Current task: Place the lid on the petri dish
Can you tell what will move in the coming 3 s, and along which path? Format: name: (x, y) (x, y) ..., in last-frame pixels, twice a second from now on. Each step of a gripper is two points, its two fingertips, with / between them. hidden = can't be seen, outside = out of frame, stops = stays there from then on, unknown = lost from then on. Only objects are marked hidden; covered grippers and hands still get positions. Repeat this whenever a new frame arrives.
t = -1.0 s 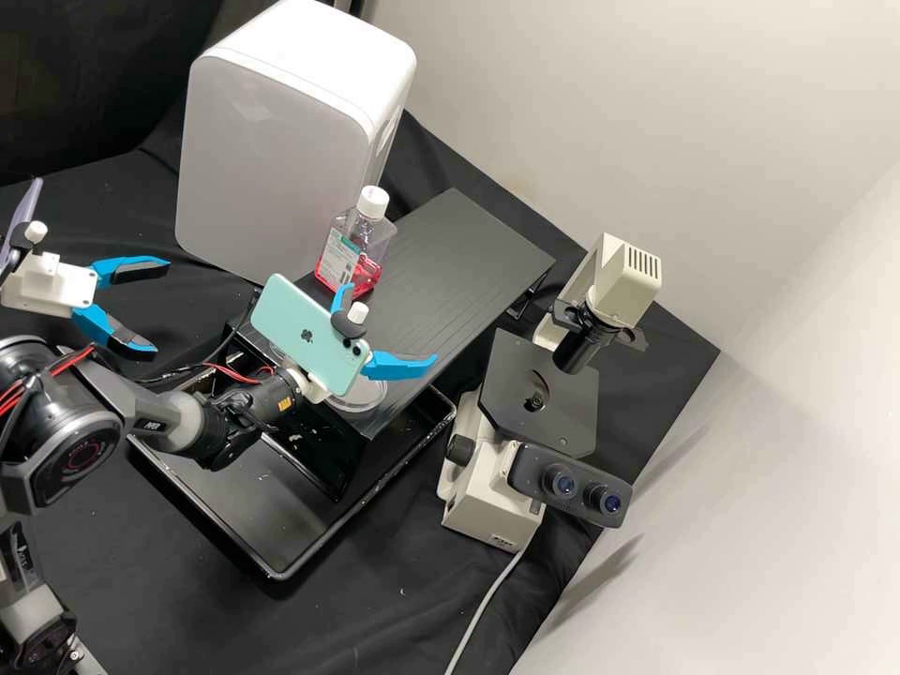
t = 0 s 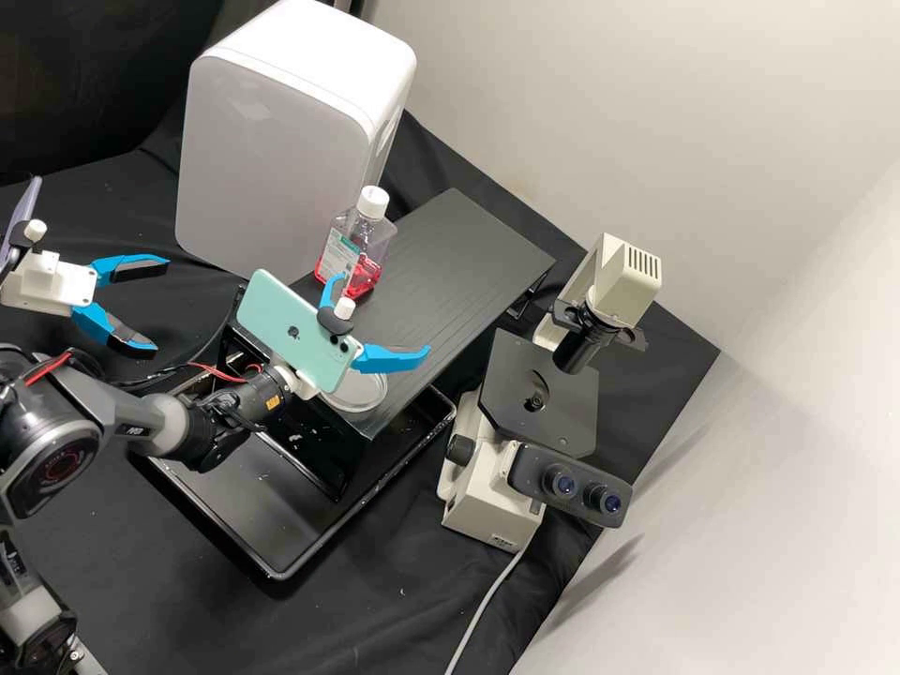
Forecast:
robot's right gripper: (425, 355)/(341, 280) (392, 364)/(305, 298) (390, 366)/(302, 300) (379, 332)/(283, 267) (369, 361)/(279, 303) (371, 362)/(282, 302) (349, 334)/(254, 279)

